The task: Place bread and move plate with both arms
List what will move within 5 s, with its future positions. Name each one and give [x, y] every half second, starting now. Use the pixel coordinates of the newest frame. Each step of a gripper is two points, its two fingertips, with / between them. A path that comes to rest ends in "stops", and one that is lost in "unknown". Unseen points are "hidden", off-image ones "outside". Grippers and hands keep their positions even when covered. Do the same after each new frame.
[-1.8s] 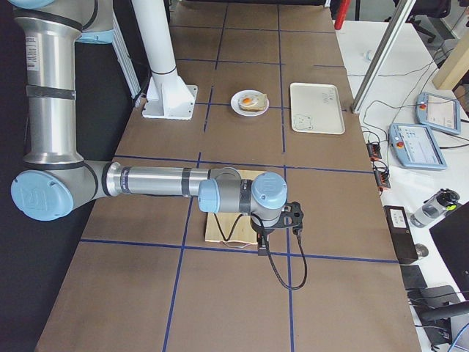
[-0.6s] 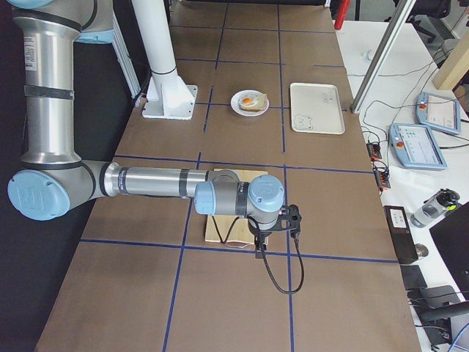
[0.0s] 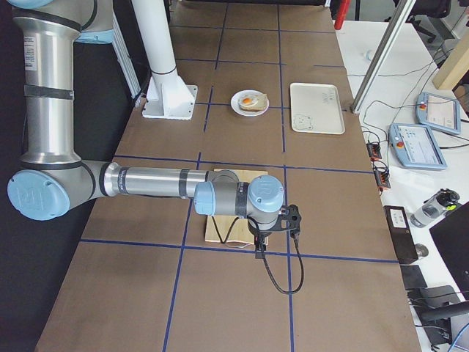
robot's right gripper: [260, 224]/[261, 250] [265, 218]/[267, 244] [258, 204]/[256, 229] [251, 191]/[247, 213] [245, 188]/[241, 208] [243, 195]/[240, 215] [242, 199]/[239, 218] [242, 202]/[239, 218] [241, 202]/[239, 217] [241, 202]/[238, 216] [239, 207]/[238, 211]

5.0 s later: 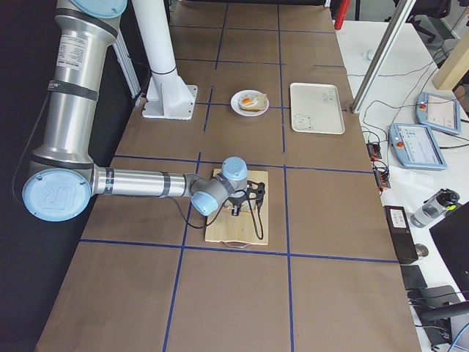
bread slice: [239, 201] [242, 191] [246, 181] [249, 171] [250, 142] [251, 112] [252, 96] stops
robot's right gripper: [239, 207]/[238, 211] [239, 207]/[239, 209] [241, 199]/[240, 201] [251, 175]/[251, 177] [272, 128]/[272, 130] [261, 100]/[261, 101] [249, 91]/[249, 92] [250, 97]/[250, 98] [249, 101]/[249, 103] [248, 104]/[247, 106] [250, 96]/[248, 110]

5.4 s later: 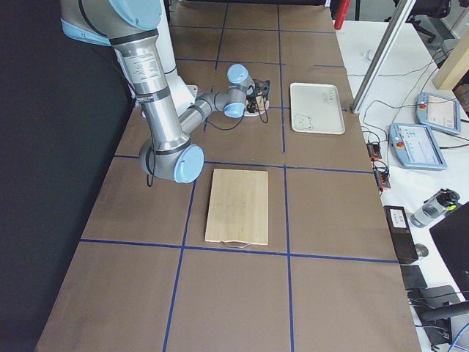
robot's left gripper: outside/[264, 0] [272, 8]/[272, 12] [275, 24]/[278, 25] [275, 37]/[279, 35] [269, 50]/[274, 44] [260, 63]/[265, 56] [250, 76]/[255, 70] [251, 86]/[255, 82] [246, 91]/[249, 89] [246, 94]/[249, 92] [247, 98]/[249, 96]
robot's right gripper: [259, 94]/[256, 111] [265, 98]/[263, 114] [271, 117]/[274, 130] [275, 140]/[280, 155] [269, 153]/[273, 171] [267, 156]/[271, 176] stops

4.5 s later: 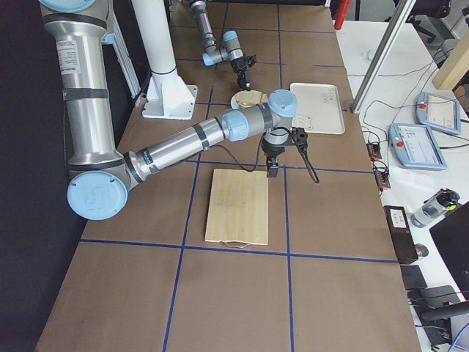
bread slice: [251, 99] [251, 99] [252, 98] [257, 95] [262, 92] [284, 93] [308, 94] [322, 97] [320, 99] stops
white plate with egg toast: [250, 103] [250, 103] [251, 102] [256, 99] [261, 96] [283, 96] [307, 97] [320, 100] [318, 102] stops
robot's left gripper: [246, 94]/[248, 92] [247, 97]/[249, 95] [246, 99]/[247, 98] [246, 97]/[247, 97] [253, 91]/[253, 90] [272, 85]/[272, 85] [298, 91]/[299, 90] [307, 93]/[308, 93] [306, 95]/[306, 95] [302, 91]/[307, 89] [298, 61]/[309, 57]
robot's right gripper: [267, 156]/[269, 176] [267, 156]/[270, 176] [267, 156]/[269, 176] [267, 157]/[269, 177] [265, 160]/[268, 180] [262, 169]/[265, 191] [262, 174]/[265, 196] [262, 175]/[265, 196] [262, 177]/[265, 199] stops

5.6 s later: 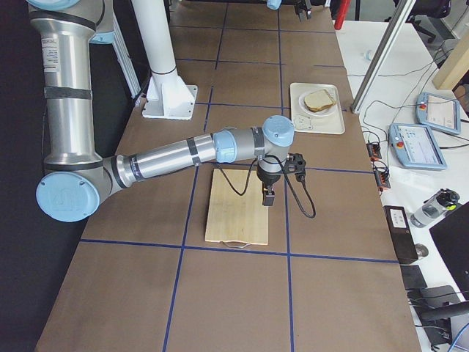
robot's left gripper: [302, 24]/[308, 22] [307, 4]/[311, 6] outside outside outside/[269, 4] outside outside stops
robot's right gripper: [263, 181]/[265, 204] [263, 184]/[265, 206] [263, 185]/[265, 208] [263, 187]/[265, 209] [264, 189]/[265, 212] [263, 193]/[262, 217] [257, 210]/[257, 235] [255, 217]/[254, 243] [245, 229]/[243, 256] [245, 234]/[243, 260] [246, 233]/[244, 260]

